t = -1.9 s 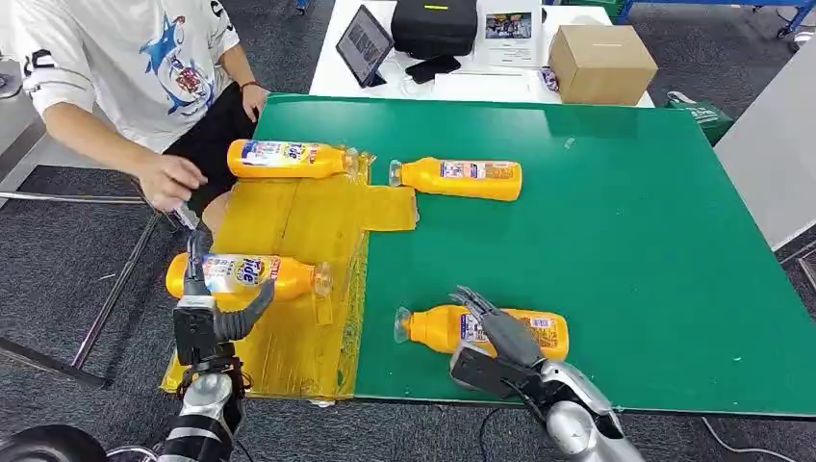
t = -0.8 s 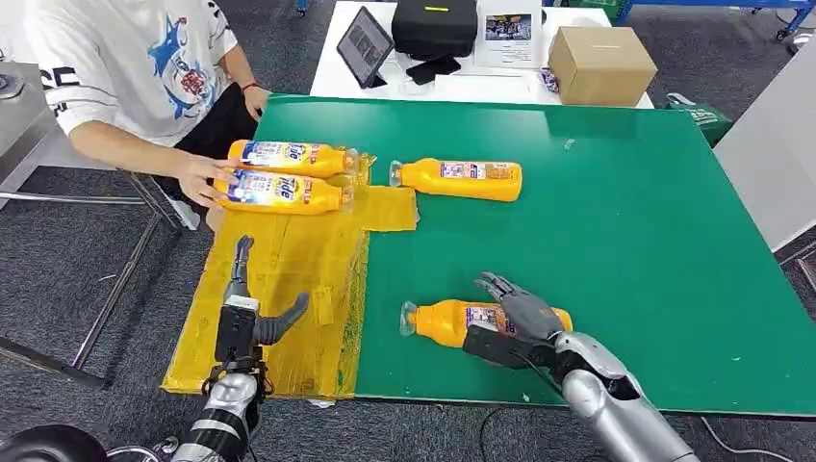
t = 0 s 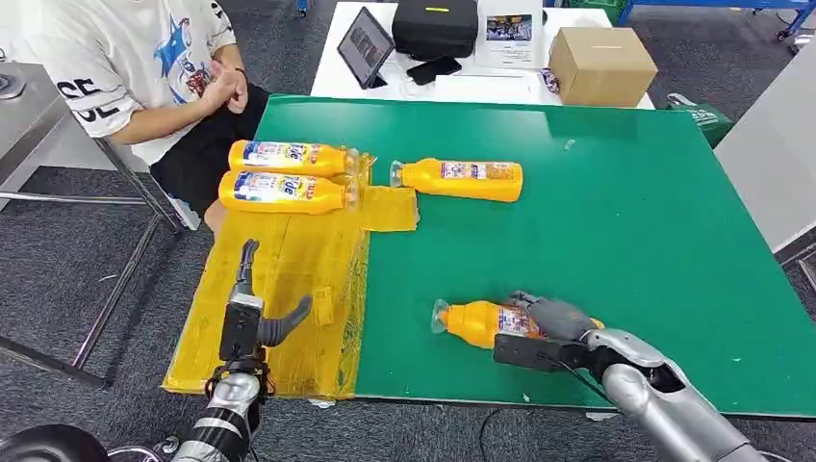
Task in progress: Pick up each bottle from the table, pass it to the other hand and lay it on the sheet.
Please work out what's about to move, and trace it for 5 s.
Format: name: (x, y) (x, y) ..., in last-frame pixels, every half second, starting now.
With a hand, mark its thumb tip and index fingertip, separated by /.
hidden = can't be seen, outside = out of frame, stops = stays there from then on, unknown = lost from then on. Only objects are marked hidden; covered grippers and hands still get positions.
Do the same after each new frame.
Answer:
orange detergent bottle: (522, 328) (515, 319) (476, 257) (508, 210) (473, 236) (387, 295) (363, 306) (348, 310) (337, 314) (338, 310) (336, 295)
left robot hand: (309, 297)/(252, 240) (311, 298)/(257, 243) (324, 302)/(273, 243) (353, 302)/(312, 232) (372, 321)/(347, 240) (382, 341)/(358, 264) (381, 343)/(378, 260) (366, 338)/(371, 262) (355, 333)/(362, 267) (361, 329)/(353, 275) (365, 316)/(358, 263)
right robot hand: (513, 351)/(507, 300) (511, 343)/(506, 293) (479, 290)/(496, 235) (494, 248)/(539, 193) (464, 275)/(503, 221) (389, 335)/(409, 275) (375, 353)/(386, 287) (357, 356)/(372, 291) (341, 359)/(361, 294) (338, 357)/(364, 287) (342, 347)/(388, 265)
human hand on the left: (219, 65)/(238, 78) (228, 73)/(241, 83) (236, 76)/(244, 88) (236, 115)/(243, 132) (223, 203)/(216, 231) stops
human hand on the right: (218, 66)/(232, 107) (227, 74)/(232, 112) (241, 77)/(248, 108) (272, 87)/(286, 91) outside outside outside outside outside outside outside

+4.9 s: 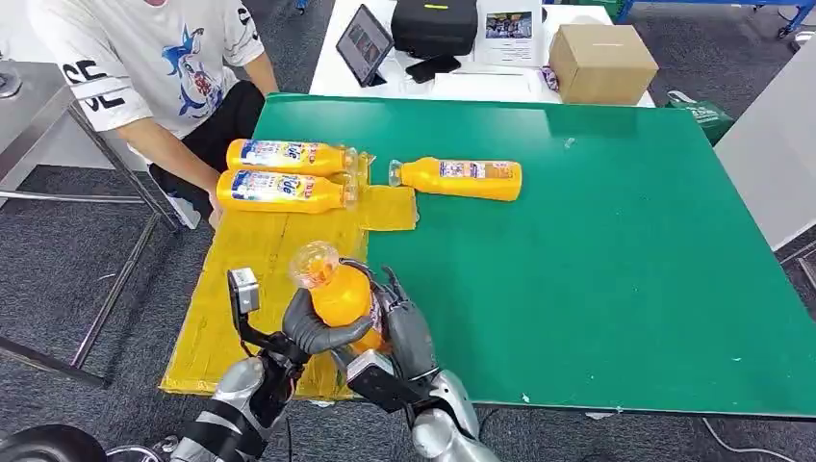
orange detergent bottle: (342, 299) (313, 279) (284, 259) (266, 252) (265, 262) (263, 272) stops
orange detergent bottle: (458, 179) (461, 181) (464, 183) (468, 203) (474, 251) (481, 300) (483, 321) stops
left robot hand: (371, 320)/(363, 267) (342, 297)/(339, 249) (313, 273)/(314, 230) (296, 264)/(302, 224) (296, 278)/(307, 234) (296, 291)/(313, 245) (295, 298)/(313, 247) (295, 295)/(292, 232) (280, 257)/(233, 192) (273, 250)/(206, 188) (280, 271)/(215, 210)
right robot hand: (335, 351)/(384, 269) (368, 333)/(406, 250) (400, 316)/(428, 231) (419, 306)/(439, 221) (418, 307)/(434, 223) (417, 308)/(429, 226) (416, 308)/(426, 230) (411, 306)/(421, 235) (383, 308)/(401, 241) (395, 317)/(411, 253) (440, 331)/(444, 266)
human hand on the left: (223, 204)/(217, 228) outside outside outside outside outside outside outside outside outside (207, 133)/(207, 148)
human hand on the right: outside outside outside (393, 192)/(432, 201) (391, 228)/(435, 238) (389, 265)/(438, 275) (287, 127)/(294, 137) outside (228, 60)/(242, 64) (243, 77)/(259, 79) (262, 101)/(280, 98)

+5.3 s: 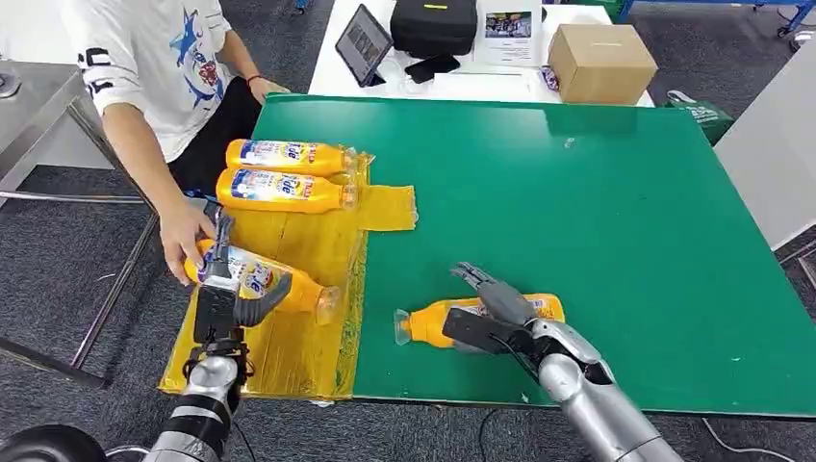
orange detergent bottle: (259, 280) (277, 221) stops
orange detergent bottle: (483, 322) (502, 310) (519, 314) (519, 313) (523, 318) (528, 322) (534, 325) (537, 330) (539, 334) (542, 338) (536, 334)
left robot hand: (288, 277)/(227, 214) (296, 280)/(241, 219) (302, 282)/(249, 222) (305, 281)/(253, 224) (306, 284)/(255, 225) (305, 285)/(254, 227) (305, 287)/(254, 230) (308, 288)/(258, 230) (311, 290)/(261, 231) stops
right robot hand: (459, 342)/(453, 269) (482, 336)/(474, 264) (506, 343)/(491, 273) (518, 330)/(499, 258) (526, 333)/(504, 261) (539, 348)/(521, 282) (551, 362)/(537, 302) (553, 365)/(545, 306) (554, 368)/(554, 310) (556, 370)/(562, 314) (543, 360)/(553, 311)
human hand on the left: (214, 232)/(203, 267) (219, 189)/(223, 209) (194, 0)/(207, 3) outside outside outside outside outside outside (192, 33)/(209, 12) outside

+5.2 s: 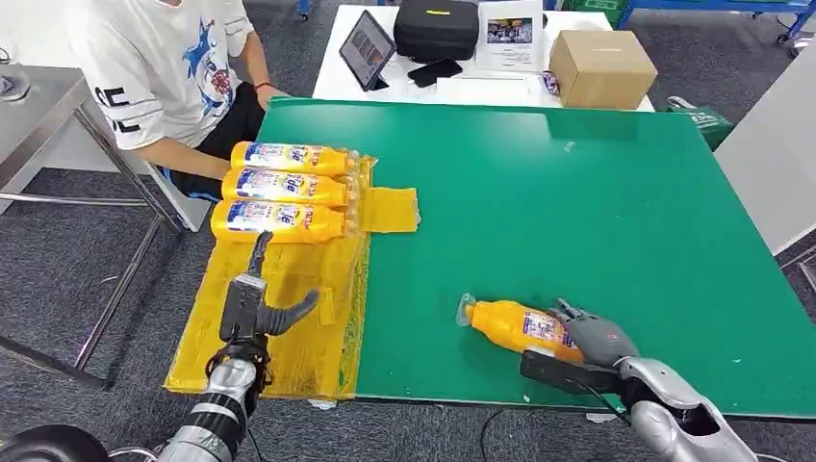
orange detergent bottle: (534, 332) (514, 298) (478, 278) (438, 282) (397, 287) (364, 297) (336, 312) (326, 315) (325, 308) (319, 290) (261, 234)
left robot hand: (315, 292)/(268, 231) (320, 294)/(273, 235) (333, 303)/(290, 242) (350, 316)/(314, 249) (367, 329)/(338, 256) (365, 332)/(350, 257) (352, 329)/(353, 253) (347, 328)/(342, 280) (349, 322)/(344, 272) (349, 295)/(333, 254) (297, 237)/(242, 200)
right robot hand: (538, 356)/(549, 310) (520, 335)/(537, 281) (485, 325)/(506, 264) (443, 330)/(466, 269) (402, 335)/(425, 275) (371, 345)/(393, 285) (347, 360)/(365, 297) (339, 364)/(356, 297) (326, 364)/(363, 278) (348, 333)/(362, 268) (426, 308)/(444, 223)

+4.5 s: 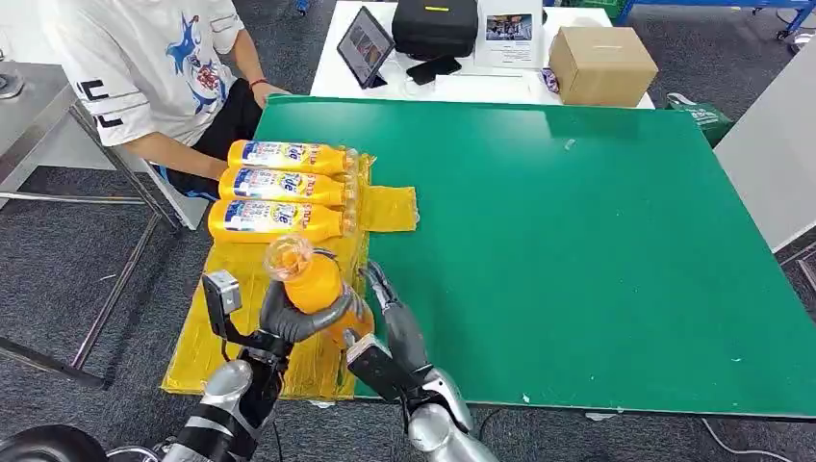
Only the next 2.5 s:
orange detergent bottle: (319, 290) (261, 234) (272, 263) (258, 274) (259, 279) (263, 282)
left robot hand: (349, 295)/(333, 254) (297, 237)/(242, 200) (296, 273)/(306, 236) (287, 294)/(300, 255) (289, 301)/(303, 253) (293, 304)/(307, 246)
right robot hand: (348, 333)/(362, 268) (426, 308)/(444, 223) (455, 299)/(476, 217) (464, 299)/(481, 219) (457, 301)/(469, 225) (449, 302)/(456, 230)

